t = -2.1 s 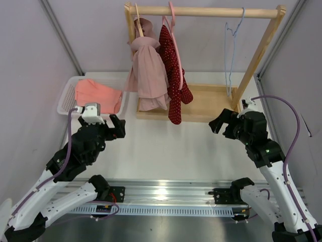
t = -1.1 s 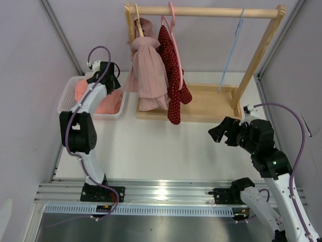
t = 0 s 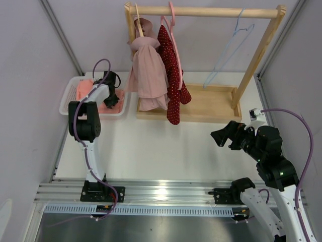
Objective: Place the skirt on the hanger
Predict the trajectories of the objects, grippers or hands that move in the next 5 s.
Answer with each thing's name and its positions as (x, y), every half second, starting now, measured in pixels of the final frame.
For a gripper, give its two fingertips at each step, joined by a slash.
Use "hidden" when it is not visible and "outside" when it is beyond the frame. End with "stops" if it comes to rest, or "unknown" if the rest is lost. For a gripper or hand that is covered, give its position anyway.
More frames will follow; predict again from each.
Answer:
salmon pink skirt: (99, 96) (100, 96) (106, 91) (107, 77) (114, 87) (124, 104) (143, 139) (150, 148) stops
robot's left gripper: (111, 108)/(114, 106) (111, 100)/(111, 100) (104, 73)/(104, 73) (98, 52)/(98, 52) (87, 46)/(87, 46) (108, 69)/(108, 69) (135, 106)/(135, 106) (148, 118)/(148, 118) (145, 123)/(145, 123) stops
robot's right gripper: (212, 133)/(227, 134) (211, 133)/(226, 134) (210, 131)/(224, 132) (209, 131)/(223, 132) (209, 131)/(223, 132) (209, 128)/(224, 129) (208, 127)/(223, 128) (194, 143)/(208, 143) (173, 165)/(187, 165) (165, 170)/(175, 171) (167, 170)/(172, 170)

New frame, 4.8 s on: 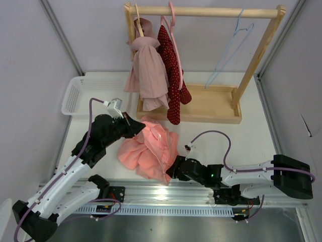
salmon pink skirt: (149, 150) (150, 148) (170, 140) (178, 143) (179, 145) stops
robot's left gripper: (144, 125)/(144, 125) (143, 126)/(143, 126) (144, 120)/(144, 120) (147, 140)/(147, 140) (151, 147)/(151, 147) (149, 139)/(159, 140) (161, 139)/(171, 148) (162, 152)/(170, 166) (161, 149)/(167, 158) (164, 147)/(164, 147) (165, 141)/(165, 141)
robot's right gripper: (167, 172)/(174, 172) (171, 164)/(171, 164) (198, 119)/(198, 119) (196, 135)/(196, 135) (190, 155)/(190, 155) (190, 156)/(190, 156) (189, 153)/(189, 153) (188, 151)/(188, 151) (189, 150)/(189, 150) (192, 152)/(192, 152) (192, 149)/(192, 149)

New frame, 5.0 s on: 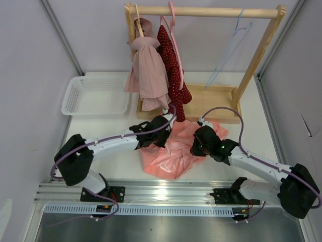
salmon pink skirt: (179, 146) (179, 146) (180, 145) (180, 146) (176, 147) (171, 149) stops
robot's left gripper: (165, 141)/(165, 141) (163, 146)/(163, 146) (163, 147)/(163, 147) (164, 148)/(164, 148) (161, 153)/(161, 153) (162, 159)/(162, 159) (159, 152)/(163, 153) (163, 151)/(170, 155) (172, 146)/(179, 153) (183, 114)/(192, 122) (204, 73)/(218, 79)
robot's right gripper: (192, 150)/(192, 150) (194, 146)/(195, 146) (180, 160)/(191, 160) (181, 170)/(191, 171) (199, 153)/(207, 156) (193, 143)/(202, 146) (193, 139)/(204, 141) (198, 139)/(209, 142) (198, 141)/(208, 143) (200, 139)/(208, 141) (201, 141)/(209, 143)

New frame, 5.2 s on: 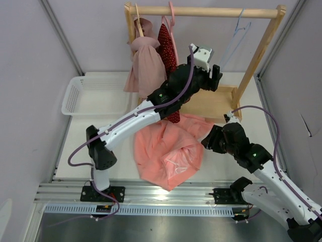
light blue wire hanger: (230, 49) (229, 49) (230, 49) (230, 47) (229, 44) (225, 44) (214, 52) (195, 83) (170, 124) (154, 141) (138, 141)
robot's left gripper: (207, 68)/(222, 74) (211, 60)/(227, 66) (215, 59)/(227, 64) (223, 59)/(223, 59) (223, 53)/(223, 53) (215, 54)/(215, 54) (205, 65)/(205, 65) (181, 89)/(181, 89) (153, 132)/(153, 132) (140, 149)/(140, 149) (127, 146)/(127, 146)
robot's right gripper: (202, 142)/(210, 144) (204, 143)/(211, 145) (204, 144)/(211, 145) (204, 144)/(211, 146) (204, 144)/(211, 146) (203, 145)/(211, 147) (203, 144)/(211, 146) (207, 142)/(215, 143) (211, 140)/(217, 141) (193, 159)/(197, 159) (175, 172)/(179, 171)

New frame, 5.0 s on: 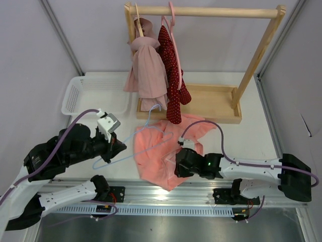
light blue wire hanger: (138, 141) (137, 142) (137, 143) (141, 146) (147, 152) (154, 157) (158, 158) (159, 159) (160, 159) (162, 160) (164, 160)
robot's left gripper: (127, 146)/(127, 146) (126, 147)/(126, 147) (126, 147)/(126, 147) (129, 151)/(129, 151) (134, 155)/(134, 155) (142, 159)/(142, 159) (145, 160)/(145, 160) (145, 161)/(145, 161) (146, 161)/(146, 161) (148, 162)/(148, 162) (150, 161)/(150, 161)
robot's right gripper: (175, 172)/(179, 172) (174, 171)/(177, 170) (173, 168)/(175, 168) (177, 167)/(177, 167) (184, 167)/(184, 167) (189, 166)/(189, 166) stops

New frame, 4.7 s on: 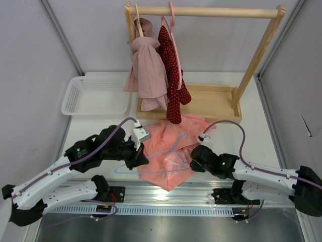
salmon pink skirt: (170, 150) (170, 150) (172, 150) (174, 152) (175, 152) (176, 153) (176, 153) (177, 154) stops
light blue wire hanger: (163, 160) (165, 160) (167, 160) (170, 161) (173, 162) (175, 163) (179, 164) (184, 165) (187, 165) (187, 165) (189, 167)
robot's left gripper: (149, 162)/(149, 162) (151, 162)/(151, 162) (155, 162)/(155, 162) (158, 163)/(158, 163) (161, 165)/(161, 165) (164, 165)/(164, 165) (167, 167)/(167, 167) (171, 168)/(171, 168) (172, 167)/(172, 167) (167, 158)/(174, 165) (153, 148)/(162, 154)
robot's right gripper: (191, 164)/(191, 165) (190, 164)/(191, 164) (191, 164)/(191, 165) (190, 164)/(191, 164) (191, 164)/(193, 164) (190, 162)/(200, 163) (193, 159)/(203, 159) (186, 148)/(196, 148) (187, 148)/(190, 147) (189, 147)/(191, 147) (191, 147)/(193, 147)

